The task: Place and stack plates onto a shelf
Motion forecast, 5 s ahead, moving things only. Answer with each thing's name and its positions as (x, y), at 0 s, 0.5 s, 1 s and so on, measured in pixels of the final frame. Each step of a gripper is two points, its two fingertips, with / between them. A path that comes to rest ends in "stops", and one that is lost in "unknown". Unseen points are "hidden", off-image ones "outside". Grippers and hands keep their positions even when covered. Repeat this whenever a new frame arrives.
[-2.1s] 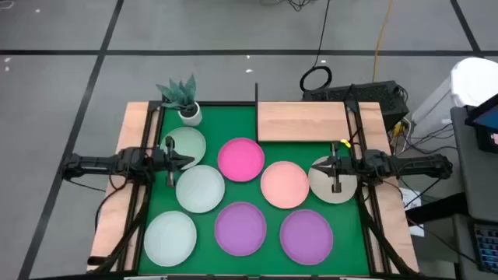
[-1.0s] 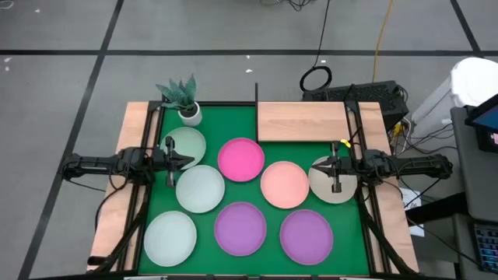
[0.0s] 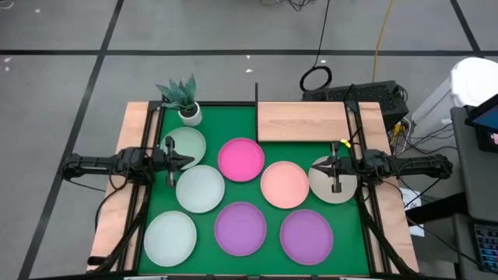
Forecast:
robot's left gripper: (195, 160)/(195, 160) (195, 160)/(195, 160) (195, 160)/(195, 160) (195, 160)/(195, 160) (195, 160)/(195, 160) (194, 156)/(194, 156) (195, 150)/(195, 150) (214, 175)/(214, 175) (219, 190)/(219, 190) stops
robot's right gripper: (311, 168)/(311, 168) (311, 168)/(311, 168) (313, 164)/(313, 164) (301, 157)/(301, 157) (284, 152)/(284, 152) (291, 174)/(291, 174) (296, 196)/(296, 196) (311, 215)/(311, 212) (320, 226)/(321, 219) (319, 227)/(320, 220) (323, 218)/(325, 211)

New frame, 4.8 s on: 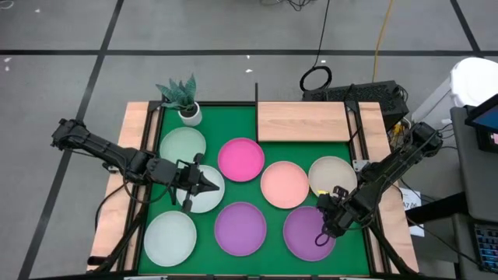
purple plate: (310, 233) (311, 239) (310, 242) (303, 233) (293, 201) (296, 160) (301, 133) (310, 126) (318, 119) (322, 117) (324, 117)
robot's right gripper: (323, 219)/(325, 212) (321, 220)/(323, 216) (318, 222)/(319, 222) (311, 214)/(311, 214) (302, 176)/(302, 175) (310, 131)/(310, 131) (315, 112)/(315, 112) (326, 105)/(326, 105) (335, 101)/(336, 100) (336, 100)/(337, 100) (336, 100)/(338, 97)

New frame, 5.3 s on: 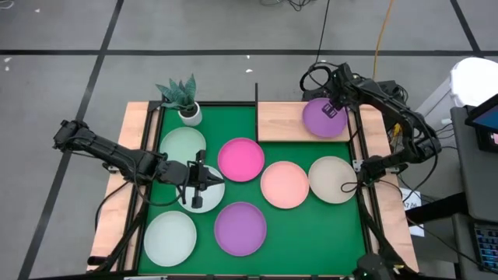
pale blue plate: (200, 189) (200, 189) (200, 189) (200, 189) (200, 189) (200, 189) (200, 189) (200, 189) (200, 189) (200, 189) (208, 180)
robot's left gripper: (225, 182)/(225, 182) (225, 182)/(225, 182) (225, 182)/(225, 182) (225, 182)/(225, 182) (225, 182)/(225, 182) (222, 182)/(222, 182) (209, 199)/(209, 199) (207, 209)/(207, 217) (206, 210)/(207, 218) (207, 209)/(208, 214) (210, 205)/(210, 206)
robot's right gripper: (334, 101)/(337, 98) (321, 109)/(323, 106) (318, 121)/(318, 120) (322, 121)/(322, 121) (321, 121)/(321, 121) (311, 134)/(311, 134) (302, 154)/(302, 154) (304, 167)/(304, 167) (302, 167)/(302, 167) (302, 172)/(302, 172) (302, 172)/(302, 172)

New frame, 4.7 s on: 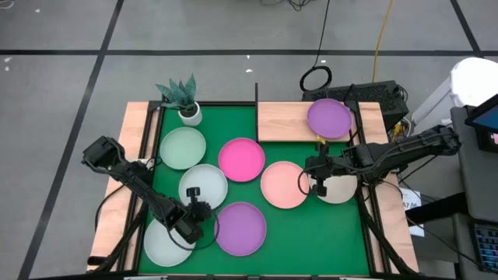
pale blue plate: (203, 187) (211, 174) (254, 139) (278, 115) (298, 100) (304, 100) (296, 107) (288, 114) (285, 117) stops
robot's left gripper: (208, 210)/(208, 211) (213, 198)/(213, 199) (249, 164)/(249, 165) (277, 134)/(277, 135) (296, 126)/(296, 127) (305, 126)/(305, 126) (293, 129)/(293, 130) (288, 135)/(288, 135) (283, 134)/(283, 135) (282, 139)/(282, 140) (282, 138)/(282, 140)

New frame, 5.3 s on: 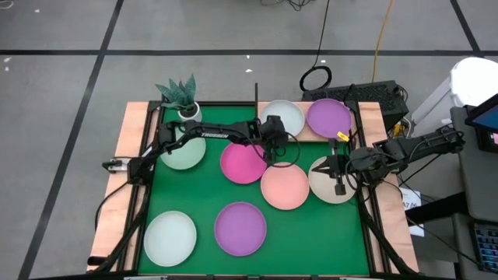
peach plate: (285, 186) (285, 186) (285, 186) (285, 186) (285, 186) (285, 186) (285, 186) (285, 186) (286, 187) (290, 183) (306, 155)
robot's left gripper: (282, 138)/(281, 140) (285, 134)/(284, 141) (285, 135)/(285, 146) (259, 148)/(261, 160) (242, 176)/(242, 182) (239, 198)/(239, 205) (241, 203)/(241, 209) (243, 205)/(244, 212) stops
robot's right gripper: (312, 170)/(312, 170) (312, 170)/(312, 170) (312, 170)/(312, 170) (309, 169)/(309, 169) (301, 184)/(301, 184) (293, 208)/(292, 204) (294, 215)/(293, 209) (295, 212)/(294, 207) (292, 209)/(292, 209) (292, 209)/(292, 209) (307, 180)/(307, 180)

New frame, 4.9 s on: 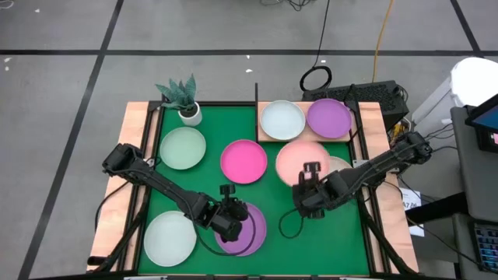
peach plate: (303, 163) (320, 122) (321, 114) (330, 112) (330, 114) stops
robot's right gripper: (303, 188)/(303, 188) (313, 146)/(313, 146) (312, 131)/(312, 131) (318, 127)/(318, 127) (320, 129)/(320, 129) (320, 130)/(320, 129) (320, 130)/(320, 129) (319, 132)/(322, 127) (319, 141)/(322, 135) (308, 163)/(310, 156) (305, 187)/(305, 180)

